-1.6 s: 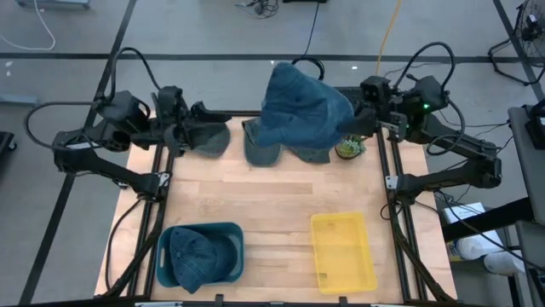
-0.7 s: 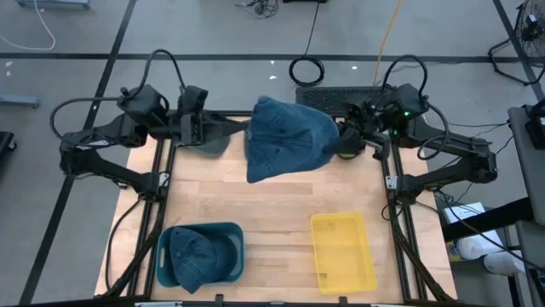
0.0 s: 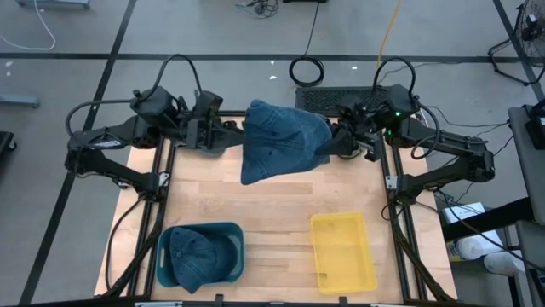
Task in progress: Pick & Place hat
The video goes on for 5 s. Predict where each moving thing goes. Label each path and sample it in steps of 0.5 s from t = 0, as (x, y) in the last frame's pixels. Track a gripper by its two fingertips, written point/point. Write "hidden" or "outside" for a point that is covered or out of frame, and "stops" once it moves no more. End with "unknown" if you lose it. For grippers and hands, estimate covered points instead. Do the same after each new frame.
blue denim cap: (284, 141) (280, 144) (271, 145) (245, 145) (209, 152) (196, 159) (197, 169) (204, 185) (209, 208) (208, 237) (207, 245)
robot's left gripper: (256, 139)/(248, 139) (246, 141)/(242, 140) (245, 146)/(243, 147) (214, 137)/(212, 138) (197, 138)/(196, 139) (192, 144)/(191, 144) (192, 150)/(192, 150) (202, 171)/(203, 171) (206, 197)/(207, 197) (205, 232)/(205, 232) (209, 250)/(210, 250)
robot's right gripper: (317, 151)/(317, 151) (310, 154)/(310, 154) (311, 154)/(310, 154) (313, 141)/(311, 140) (308, 113)/(308, 113) (309, 93)/(309, 93) stops

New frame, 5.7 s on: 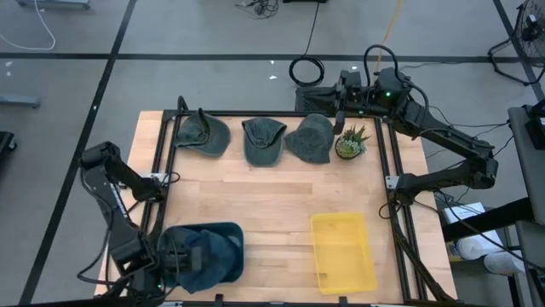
robot's left gripper: (217, 259)/(218, 259) (216, 262)/(217, 262) (198, 257)/(199, 257) (185, 254)/(187, 254) (178, 246)/(182, 247) (175, 243)/(186, 246) (199, 247)/(207, 248) (195, 251)/(202, 252) (191, 247)/(195, 248) (194, 245)/(197, 245) (195, 245)/(199, 246)
robot's right gripper: (308, 97)/(308, 96) (307, 99)/(307, 99) (307, 104)/(307, 104) (307, 104)/(307, 104) (307, 104)/(307, 104) (307, 104)/(307, 104) (307, 104)/(307, 104) (308, 109)/(308, 108) stops

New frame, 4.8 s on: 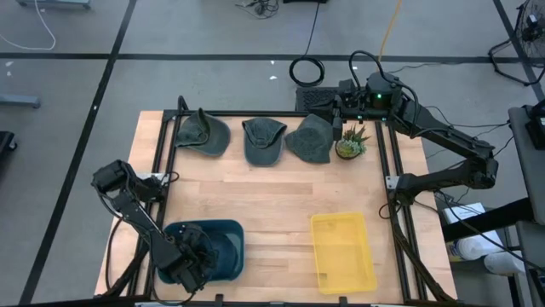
robot's left gripper: (194, 244)/(198, 245) (196, 238)/(199, 239) (201, 230)/(204, 232) (200, 212)/(202, 212) (194, 186)/(198, 189) (192, 144)/(203, 166) (202, 116)/(217, 139) (214, 112)/(228, 135) (214, 116)/(224, 139) (207, 125)/(210, 148) (208, 130)/(209, 152)

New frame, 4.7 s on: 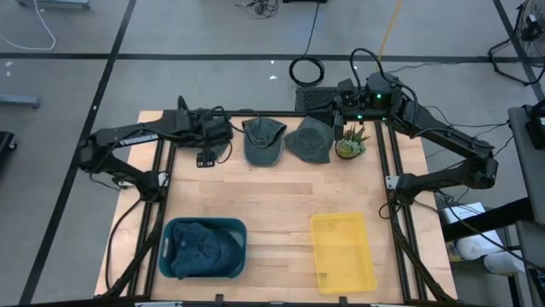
gray-green cap: (203, 134) (203, 134) (203, 134) (203, 134) (203, 134) (203, 134) (203, 134) (210, 132) (218, 126) (228, 117) (240, 97)
robot's left gripper: (209, 127)/(210, 150) (209, 133)/(209, 155) (205, 144)/(204, 165) (206, 148)/(205, 168) (203, 141)/(201, 160) (204, 139)/(200, 157) (200, 146)/(199, 151) (202, 145)/(202, 145) (212, 139)/(212, 139) (225, 133)/(225, 133) (238, 111)/(238, 111)
robot's right gripper: (307, 113)/(308, 110) (306, 118)/(309, 105) (306, 120)/(309, 104) (306, 120)/(309, 104) (306, 120)/(309, 104) (306, 121)/(309, 104) (307, 124)/(308, 107) (306, 123)/(307, 105) (307, 114)/(307, 97) (308, 112)/(307, 96) (308, 109)/(307, 96)

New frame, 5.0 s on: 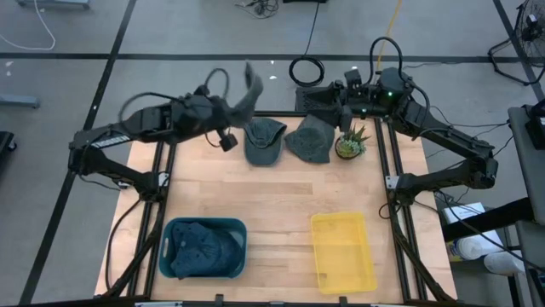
gray-green cap: (240, 97) (261, 67) (265, 56) (273, 68) (275, 70) (277, 71) (278, 72) (277, 71) (288, 95) (330, 126) (353, 147)
robot's left gripper: (238, 111)/(238, 111) (245, 87)/(246, 87) (246, 82)/(246, 82) (252, 93)/(252, 94) (253, 93)/(253, 94) (254, 97)/(255, 97) (254, 95)/(254, 95) (253, 92)/(253, 92) (253, 90)/(255, 100) (255, 99)/(257, 114) (253, 101)/(255, 116)
robot's right gripper: (308, 109)/(307, 96) (309, 106)/(307, 95) (315, 96)/(309, 85) (312, 87)/(302, 75) (310, 98)/(296, 85) (315, 102)/(298, 88) (316, 101)/(303, 92) (311, 97)/(308, 95) (323, 95)/(323, 95) (346, 111)/(346, 111) (354, 129)/(354, 129)

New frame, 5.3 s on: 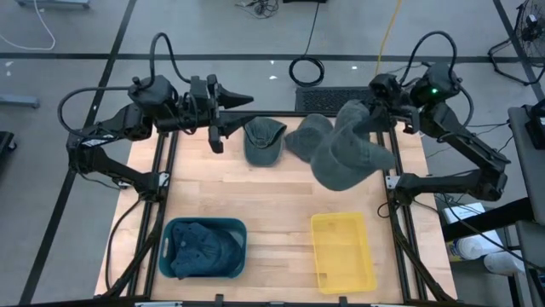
gray-green cap: (350, 150) (334, 147) (331, 163) (329, 188) (328, 217) (341, 241) (348, 247) (339, 246) (337, 249) (339, 252) (344, 255)
robot's left gripper: (253, 99)/(255, 115) (253, 98)/(255, 113) (251, 89)/(254, 102) (245, 87)/(248, 100) (243, 93)/(246, 106) (244, 96)/(246, 108) (244, 98)/(246, 108) (244, 100)/(246, 109) (245, 102)/(246, 112) (246, 110)/(245, 120) (247, 113)/(245, 123)
robot's right gripper: (354, 130)/(354, 130) (344, 127)/(344, 127) (340, 142)/(340, 142) (332, 170)/(332, 170) (327, 205)/(327, 205) (342, 234)/(342, 234) (349, 238)/(349, 238) (335, 232)/(335, 232) (329, 242)/(331, 241) (336, 258)/(350, 251) (348, 295)/(362, 283)

